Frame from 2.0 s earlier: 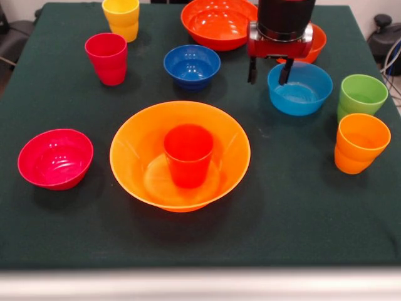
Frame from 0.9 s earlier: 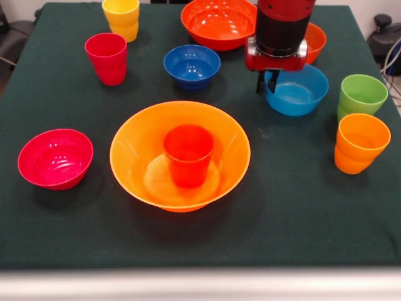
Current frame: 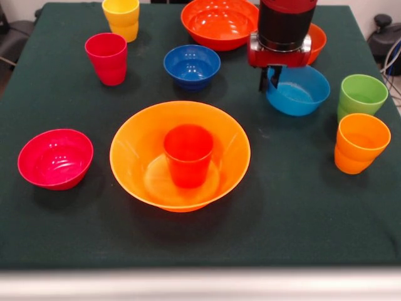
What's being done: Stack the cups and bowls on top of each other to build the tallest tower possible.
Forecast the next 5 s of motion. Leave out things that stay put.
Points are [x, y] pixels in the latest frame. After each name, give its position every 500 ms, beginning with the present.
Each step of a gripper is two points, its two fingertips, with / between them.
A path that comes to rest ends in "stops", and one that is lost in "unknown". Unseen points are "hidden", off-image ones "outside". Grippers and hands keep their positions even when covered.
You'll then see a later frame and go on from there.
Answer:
translucent light blue bowl: [298, 89] [292, 83] [282, 74] [284, 71] [291, 69] [291, 54] [300, 51] [307, 57] [309, 66] [289, 78] [267, 89]
gripper: [270, 94]/[270, 94] [265, 82]/[265, 82] [253, 73]/[253, 73] [254, 69]/[254, 69] [260, 68]/[260, 68] [258, 56]/[258, 56] [267, 51]/[267, 51] [273, 58]/[273, 58] [273, 68]/[273, 68] [254, 78]/[254, 78] [230, 89]/[230, 89]

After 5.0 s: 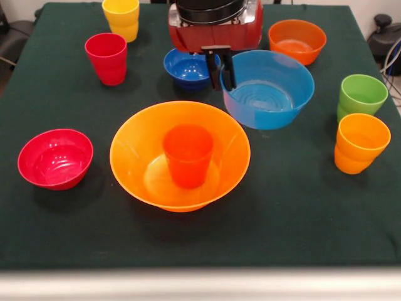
translucent light blue bowl: [267, 89] [264, 92] [257, 98] [249, 96] [238, 97] [235, 102] [241, 102] [243, 94] [234, 93] [220, 99] [221, 100]
gripper: [228, 90]/[228, 90] [225, 93]/[225, 93] [218, 98]/[218, 98] [208, 97]/[208, 97] [200, 98]/[200, 98] [199, 105]/[199, 105] [206, 107]/[206, 107] [208, 96]/[208, 96] [202, 94]/[202, 94] [181, 101]/[181, 101] [182, 102]/[182, 102]

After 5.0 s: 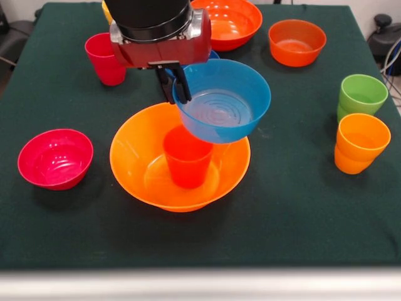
translucent light blue bowl: [221, 100] [223, 101] [220, 102] [214, 102] [210, 102] [190, 105] [178, 113] [182, 116] [187, 117] [187, 120] [170, 159]
gripper: [183, 102]/[183, 102] [186, 103]/[186, 103] [182, 104]/[182, 104] [175, 105]/[175, 105] [172, 105]/[172, 105] [155, 107]/[155, 107] [140, 118]/[140, 118] [147, 120]/[147, 120] [152, 121]/[152, 121] [153, 121]/[150, 121] [166, 119]/[136, 122]

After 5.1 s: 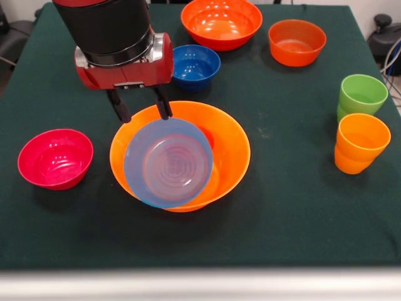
translucent light blue bowl: [169, 163] [164, 162] [165, 162] [164, 162] [164, 162] [161, 152] [148, 139] [143, 136] stops
gripper: [166, 119]/[136, 122] [165, 118]/[136, 121] [165, 119]/[136, 121] [164, 124]/[134, 126] [166, 128]/[137, 131] [174, 125]/[145, 126] [147, 109]/[120, 102] [96, 83]/[96, 83] [84, 75]/[84, 75] [88, 72]/[88, 72] [111, 72]/[111, 72]

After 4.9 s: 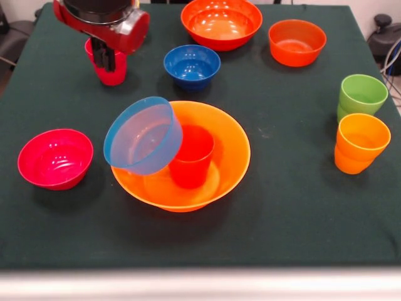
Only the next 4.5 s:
gripper: [107, 71]/[107, 71] [142, 78]/[125, 70] [154, 93]/[125, 80] [148, 111]/[120, 98] [162, 120]/[135, 107] [175, 119]/[148, 107] [183, 112]/[154, 99] [186, 109]/[157, 96] [184, 115]/[156, 102] [184, 124]/[156, 112]

